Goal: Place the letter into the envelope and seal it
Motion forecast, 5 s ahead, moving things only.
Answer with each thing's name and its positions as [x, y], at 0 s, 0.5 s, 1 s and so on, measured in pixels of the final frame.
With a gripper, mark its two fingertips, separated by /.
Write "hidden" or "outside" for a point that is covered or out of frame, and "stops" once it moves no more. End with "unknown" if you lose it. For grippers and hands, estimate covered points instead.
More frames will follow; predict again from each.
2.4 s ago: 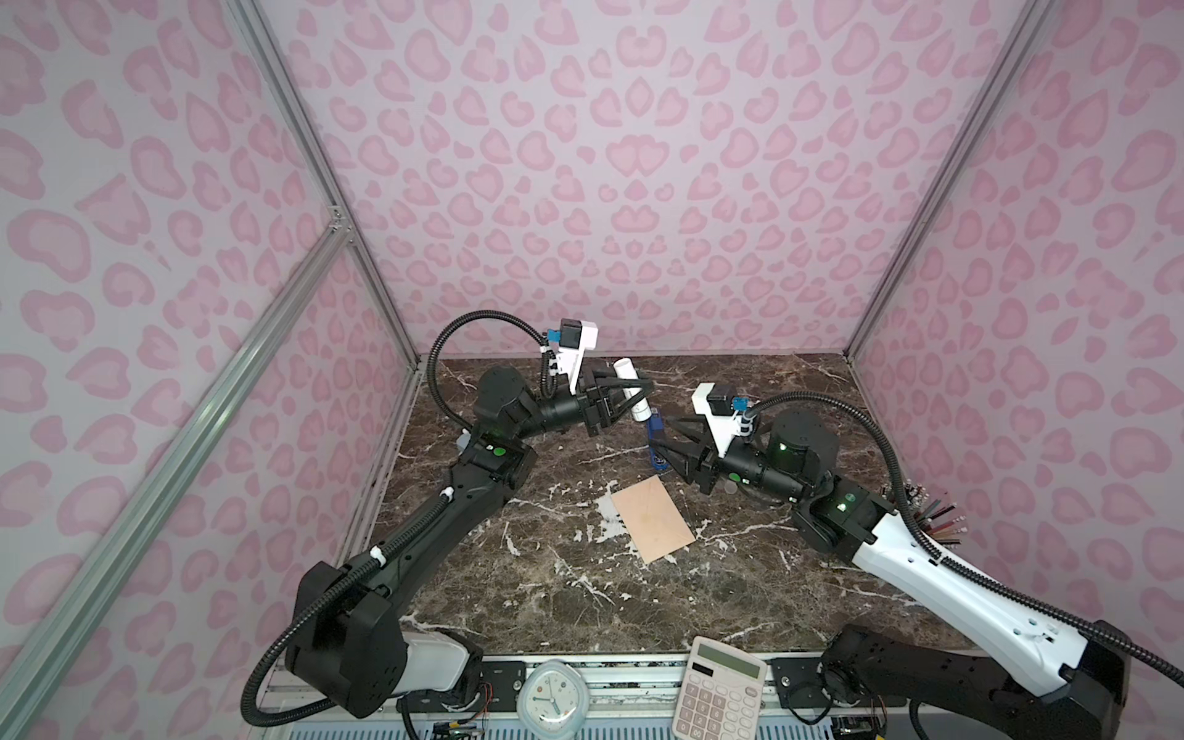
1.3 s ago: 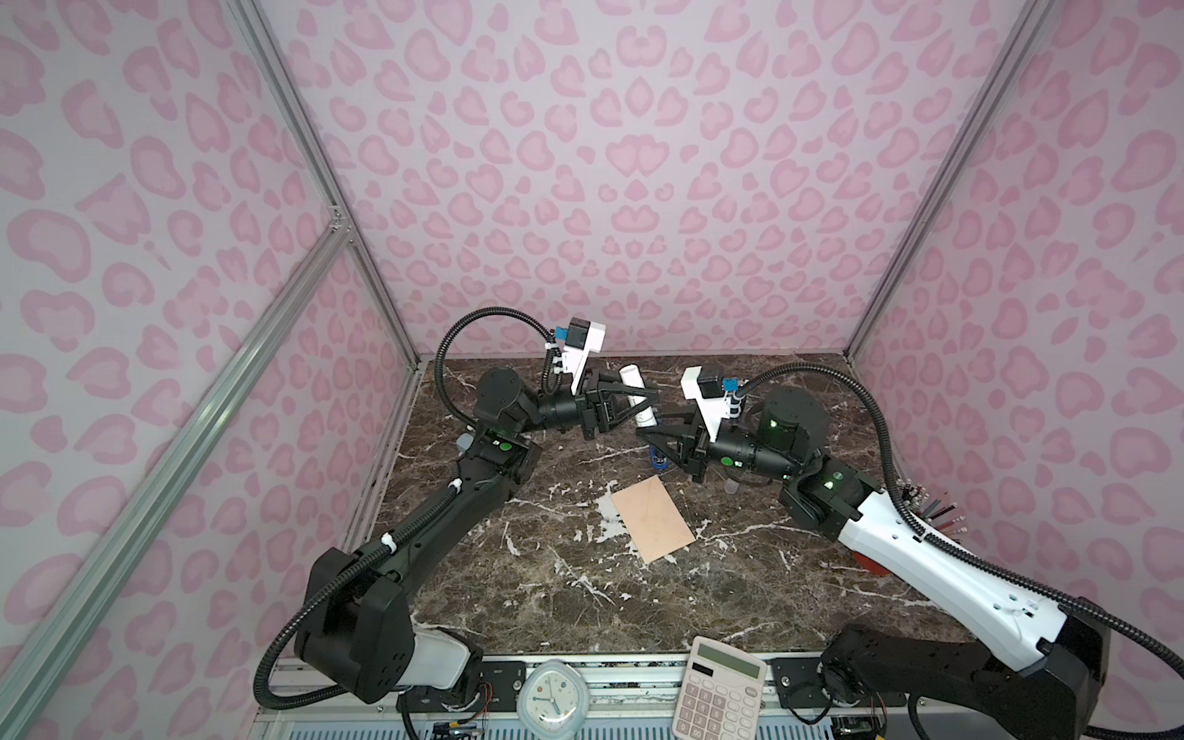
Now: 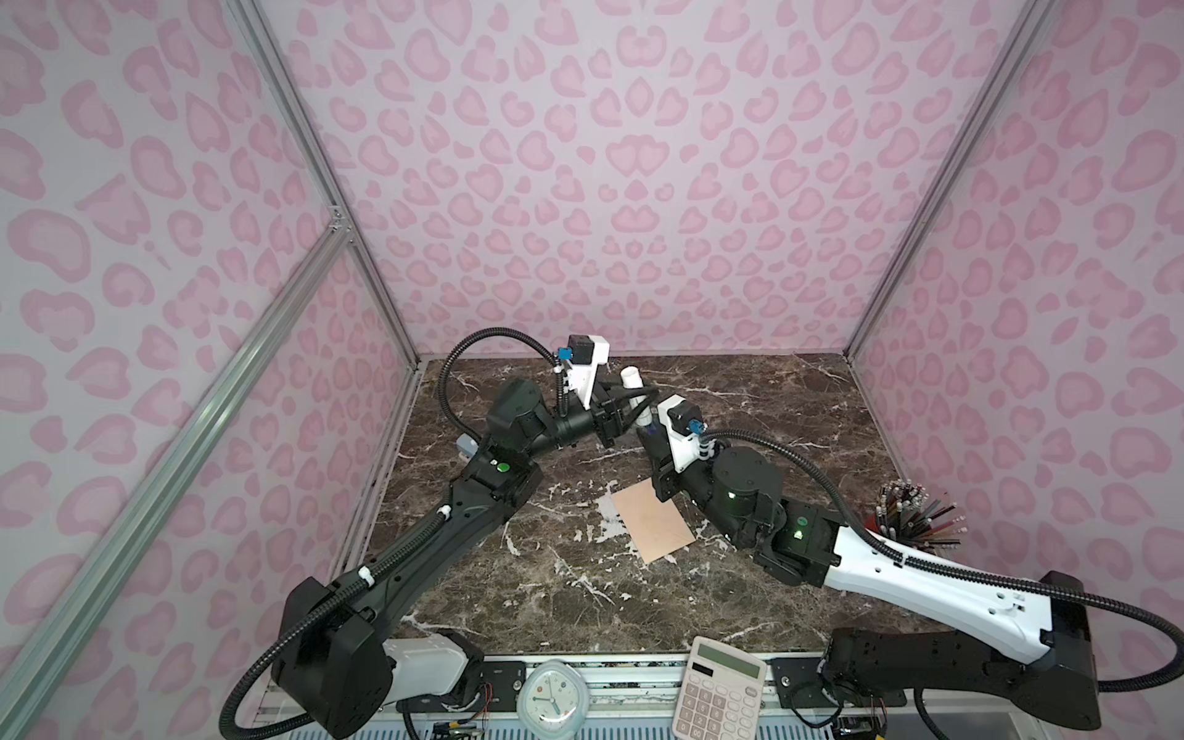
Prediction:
white glue stick: [636, 398] [633, 390] [639, 403] [640, 405] [639, 404] [637, 399] [635, 392] [620, 392] [614, 416] [614, 434] [617, 442]
robot's left gripper: [648, 382]/[655, 389] [647, 377]/[652, 385] [657, 395]/[658, 403] [659, 399]/[660, 407] [659, 400]/[661, 408] [654, 385]/[659, 394] [646, 377]/[654, 385] [630, 375]/[640, 382] [626, 406]/[635, 413] [622, 433]/[631, 441] [628, 441]/[636, 448]
robot's right gripper: [637, 431]/[651, 422] [663, 434]/[680, 419] [645, 439]/[654, 420] [639, 441]/[645, 427] [639, 437]/[643, 427] [630, 426]/[637, 418] [631, 424]/[643, 415] [692, 431]/[712, 421] [723, 424]/[743, 424] [726, 459]/[746, 461] [728, 483]/[749, 486]

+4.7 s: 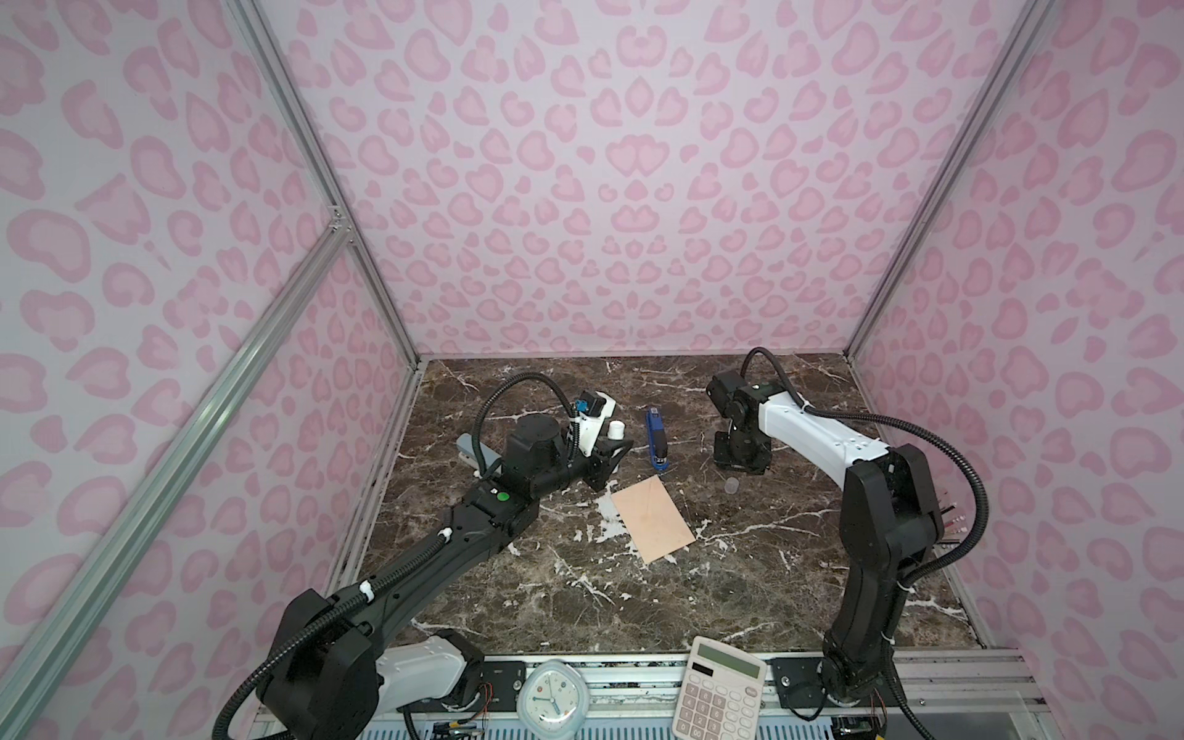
translucent glue cap: [731, 485] [731, 485] [731, 485] [731, 485] [731, 485] [731, 485] [731, 482] [728, 450] [700, 437] [670, 429] [656, 432]
robot's right gripper: [727, 470]/[748, 473] [728, 485]/[748, 488] [726, 485]/[744, 487] [725, 479]/[741, 482] [727, 480]/[739, 482] [725, 481]/[739, 483] [726, 479]/[738, 481] [726, 449]/[737, 451] [691, 422]/[701, 423] [671, 425]/[679, 426] [656, 427]/[664, 429]

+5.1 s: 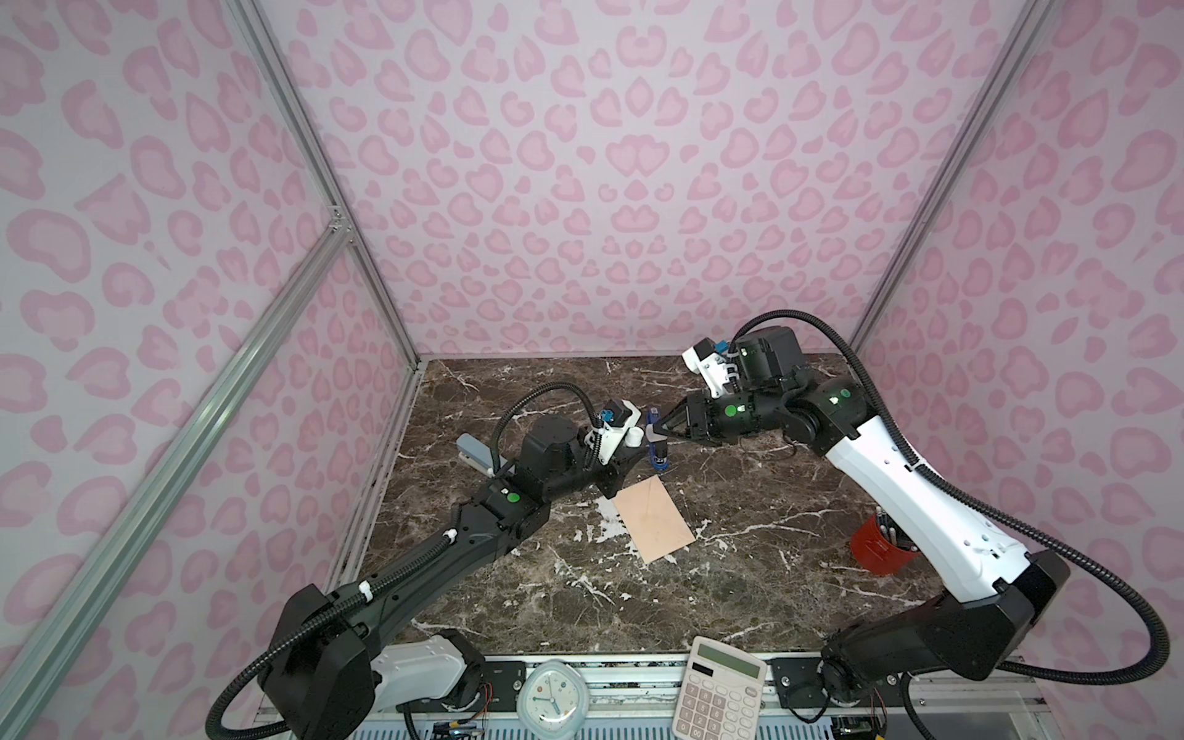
robot's right gripper: [654, 429]/[662, 431] [651, 434]/[659, 436] [650, 435]/[658, 437] [647, 429]/[655, 431] [644, 430]/[651, 431] [641, 434]/[650, 434] [639, 439]/[648, 438] [638, 445]/[647, 443] [636, 444]/[644, 442] stops

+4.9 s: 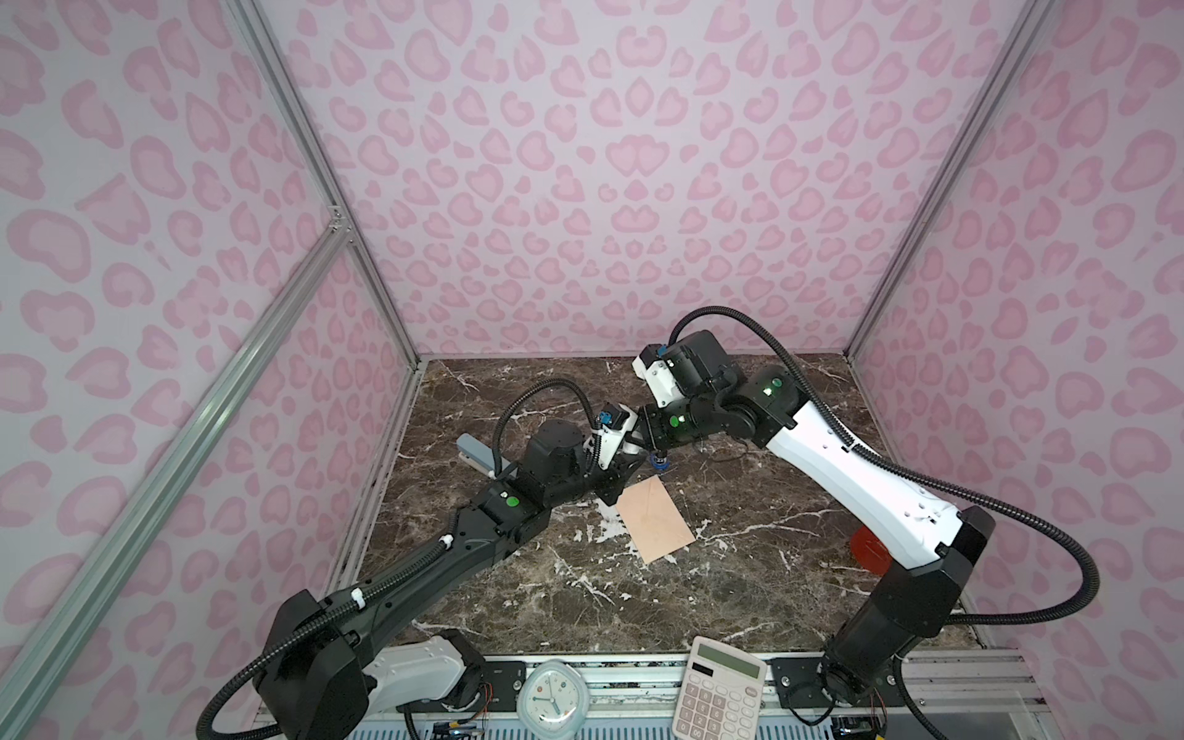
white glue stick: [629, 453] [627, 451] [627, 448] [629, 445] [629, 442] [629, 441] [616, 454] [588, 488] [577, 522] stops
translucent glue cap: [633, 440] [631, 438] [633, 435] [635, 430] [636, 427] [635, 426] [620, 440] [598, 461] hidden hidden hidden
robot's left gripper: [637, 447]/[646, 456] [635, 446]/[644, 454] [635, 437]/[644, 446] [638, 433]/[648, 442] [640, 430]/[649, 439] [644, 426]/[653, 436] [625, 438]/[635, 447] [586, 493]/[597, 496] [576, 515]/[588, 515] [573, 528]/[585, 528] [576, 530]/[587, 529]
robot's right gripper: [628, 441]/[638, 439] [629, 437]/[638, 435] [632, 428]/[641, 426] [635, 423]/[645, 421] [634, 419]/[648, 417] [648, 395]/[663, 395] [691, 394]/[708, 396] [706, 437]/[723, 440] [696, 444]/[713, 446] stops

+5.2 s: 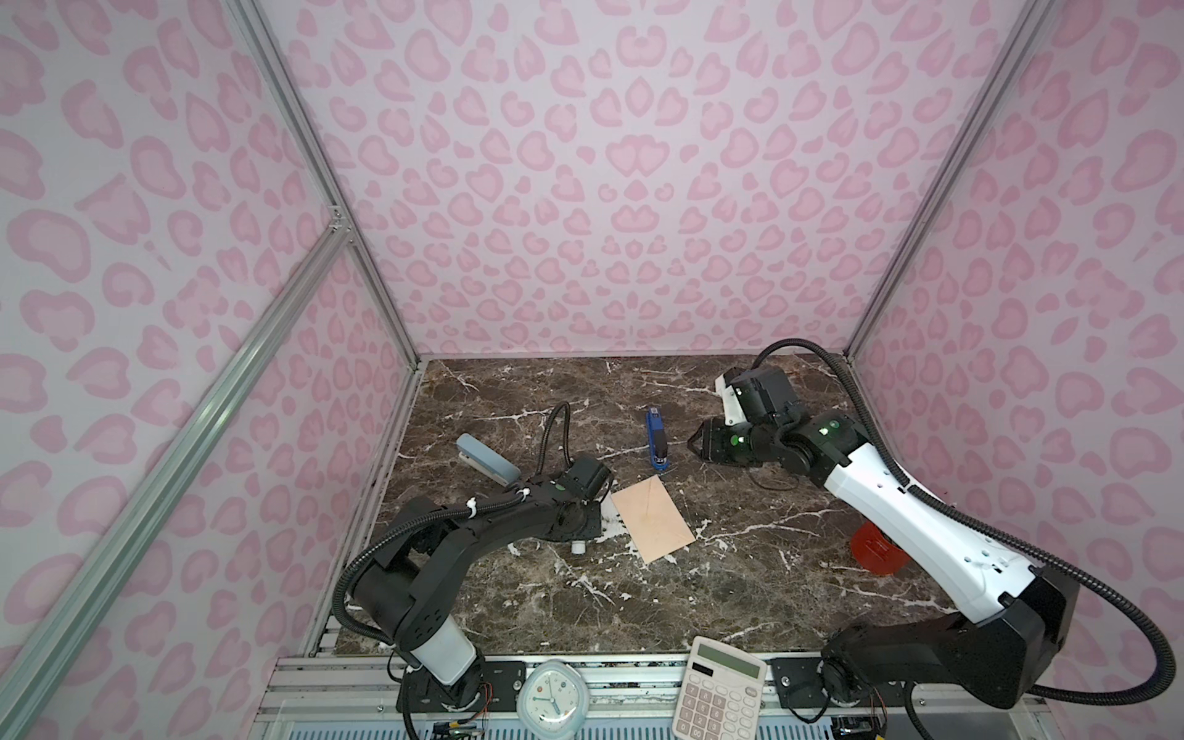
robot's left gripper: [576, 529]/[587, 528] [576, 527]/[592, 526] [576, 525]/[601, 525] [572, 514]/[607, 514] [525, 472]/[572, 464] [461, 480]/[505, 461] [418, 491]/[463, 466] [420, 481]/[463, 459] [441, 465]/[485, 454] [448, 457]/[492, 449] [448, 456]/[493, 449]
robot's right gripper: [689, 444]/[706, 447] [687, 439]/[704, 441] [687, 437]/[704, 439] [688, 431]/[705, 433] [720, 430]/[738, 431] [777, 444]/[816, 447] [791, 453]/[841, 463] [782, 452]/[830, 456] stops

